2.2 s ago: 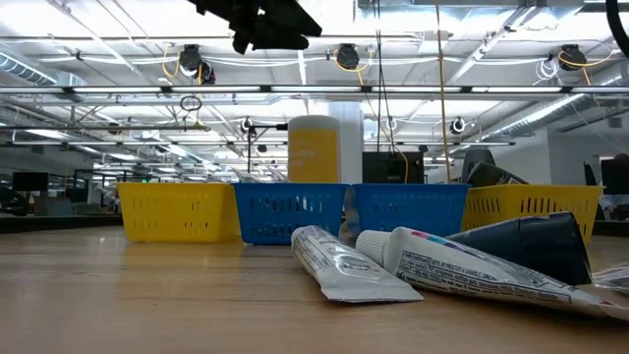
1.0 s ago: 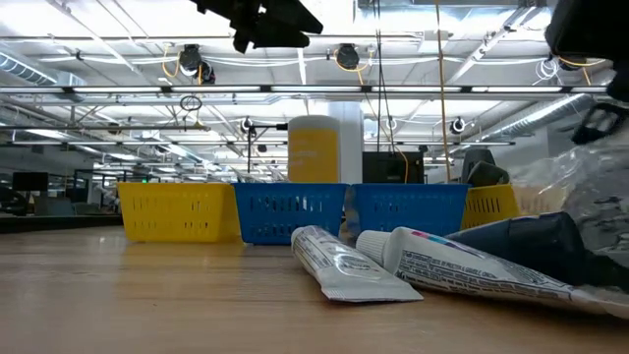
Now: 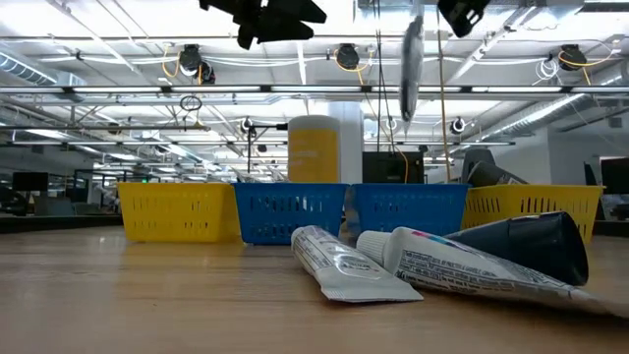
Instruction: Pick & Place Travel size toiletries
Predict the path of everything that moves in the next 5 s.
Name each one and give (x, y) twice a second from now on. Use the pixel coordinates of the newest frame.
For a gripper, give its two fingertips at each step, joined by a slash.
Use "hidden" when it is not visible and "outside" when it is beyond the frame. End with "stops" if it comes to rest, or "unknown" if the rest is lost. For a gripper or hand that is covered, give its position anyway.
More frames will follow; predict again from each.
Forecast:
round black item in clear plastic bag: (412, 67) (367, 48) (341, 45) (328, 51) (321, 68) (310, 89) (296, 111) (283, 128) (279, 148) (288, 165) (284, 194)
robot's left gripper: (316, 33)/(325, 17) (324, 15)/outside (322, 12)/outside (322, 53)/(334, 42) (326, 53)/(327, 53) (317, 77)/(317, 77) (302, 104)/(303, 103) (288, 121)/(290, 119) (287, 140)/(291, 136) (283, 143)/(292, 135) (278, 148)/(291, 139)
robot's right gripper: outside outside (354, 4)/(354, 4) (346, 1)/(346, 1) (347, 9)/(347, 9) (348, 17)/(349, 21) (355, 44)/(358, 50) (371, 72)/(372, 77) (375, 79)/(376, 83) stops

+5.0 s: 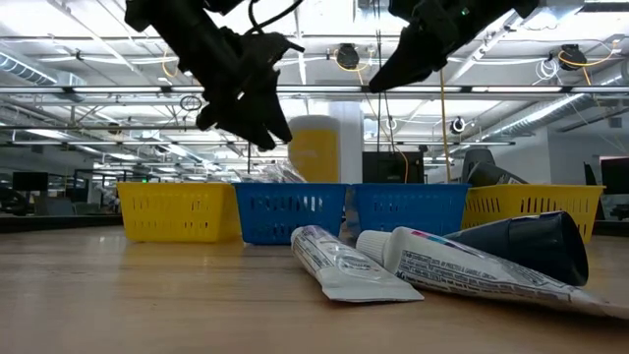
small dark tube: hidden hidden hidden hidden hidden hidden hidden hidden (253, 157) (286, 100) (319, 80)
robot's left gripper: (278, 148)/(291, 139) (247, 174)/(260, 171) (234, 184)/(253, 178) (231, 207)/(253, 200) (225, 216)/(248, 210) (219, 234)/(243, 231) (223, 231)/(235, 230) (220, 225)/(231, 224) (239, 166)/(249, 163) (272, 112)/(280, 105) (300, 90)/(306, 81)

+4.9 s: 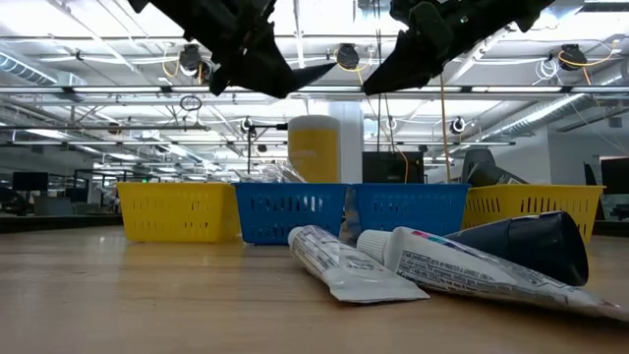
round black item in clear plastic bag: (284, 194) (284, 194) (284, 194) (284, 194) (284, 194) (284, 194) (284, 194) hidden (300, 174) (300, 174) hidden
small dark tube: (309, 76) (360, 98) (386, 119) hidden hidden hidden hidden hidden hidden hidden hidden
robot's left gripper: (291, 91)/(297, 83) (339, 119)/(347, 109) (372, 143)/(380, 133) (370, 149)/(383, 133) (372, 143)/(387, 123) (359, 110)/(366, 88) (343, 104)/(328, 87) (329, 194)/(302, 191) (318, 246)/(287, 252) (318, 247)/(285, 250) (327, 221)/(293, 230)
robot's right gripper: (372, 83)/(374, 88) (365, 53)/(365, 60) (361, 46)/(362, 54) stops

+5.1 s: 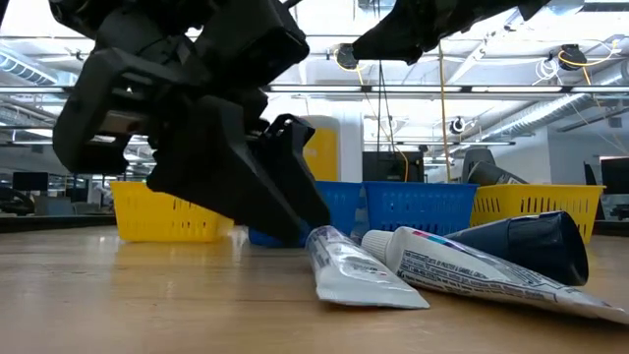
white tube with purple band: (355, 271) (339, 271) (326, 271) (326, 271) (326, 271) (327, 271) (329, 271) (330, 272) (310, 272) (263, 270) (377, 299)
robot's left gripper: (328, 220)/(295, 231) (334, 212)/(317, 219) (349, 197)/(340, 195) (336, 178)/(344, 155) (353, 139)/(386, 97) (334, 164)/(373, 127) (316, 197)/(359, 179) (317, 210)/(358, 195) (313, 255)/(356, 244) (324, 256)/(327, 256) (316, 253)/(319, 252)
robot's right gripper: (361, 46)/(362, 53) (361, 46)/(362, 53) (361, 46)/(362, 53) (362, 46)/(362, 54) (404, 73)/(403, 80) (453, 84)/(450, 92) (464, 91)/(461, 98) stops

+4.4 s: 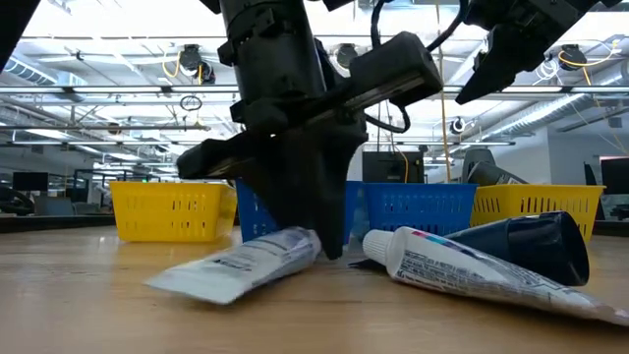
white tube with purple band: (241, 265) (354, 293) (468, 322) (536, 339) (536, 339) (536, 339) (521, 339) stops
white toothpaste tube with ribbed cap: (477, 272) (476, 272) (475, 271) (474, 271) (473, 271) (472, 271) (486, 269) (490, 268) (408, 119) (255, 81) (196, 127)
robot's left gripper: (319, 257)/(331, 255) (323, 257)/(324, 257) (332, 158)/(332, 158) (359, 154)/(352, 142) (397, 173)/(390, 166) (384, 245)/(374, 253) (386, 278)/(378, 286) (385, 271)/(381, 274) (322, 127)/(318, 126) (217, 75)/(216, 75) (151, 130)/(151, 131)

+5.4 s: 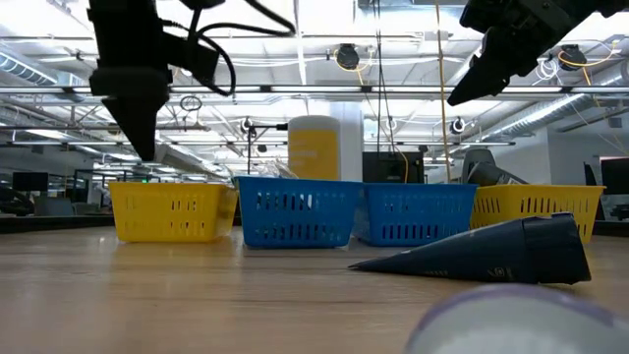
navy blue tube: (496, 252) (496, 252) (496, 252) (496, 252) (496, 252) (496, 252) (489, 251) (478, 250) (467, 249) (457, 249) (449, 250)
robot's left gripper: (143, 157)/(143, 160) (141, 166)/(140, 170) (140, 163)/(140, 172) (190, 133)/(189, 131) (254, 90)/(255, 74) (260, 90)/(262, 77) stops
robot's right gripper: (455, 87)/(452, 95) (455, 87)/(452, 95) (455, 87)/(452, 95) (455, 87)/(452, 95) (480, 42)/(465, 61) (536, 27)/(508, 59) (554, 59)/(521, 93) (556, 94)/(525, 117) (539, 129)/(520, 146) (507, 172)/(498, 183) (509, 171)/(502, 187)

